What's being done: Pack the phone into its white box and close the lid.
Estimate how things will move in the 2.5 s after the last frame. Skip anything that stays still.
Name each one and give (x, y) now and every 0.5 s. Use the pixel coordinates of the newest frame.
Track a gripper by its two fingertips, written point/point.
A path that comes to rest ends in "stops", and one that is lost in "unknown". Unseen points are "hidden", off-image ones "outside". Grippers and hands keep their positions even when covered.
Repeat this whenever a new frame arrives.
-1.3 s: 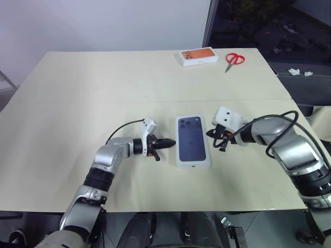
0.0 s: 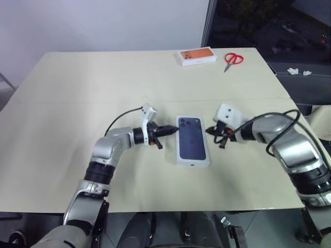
left gripper: (178, 128)/(178, 129) (179, 130)/(179, 131) (168, 134)/(168, 135) (127, 128)/(127, 129) (102, 140)/(102, 141) (99, 143)/(99, 144)
right gripper: (205, 130)/(205, 131) (197, 127)/(197, 129) (195, 129)/(195, 130) (212, 119)/(212, 121) (229, 134)/(229, 135) (229, 135)/(228, 137)

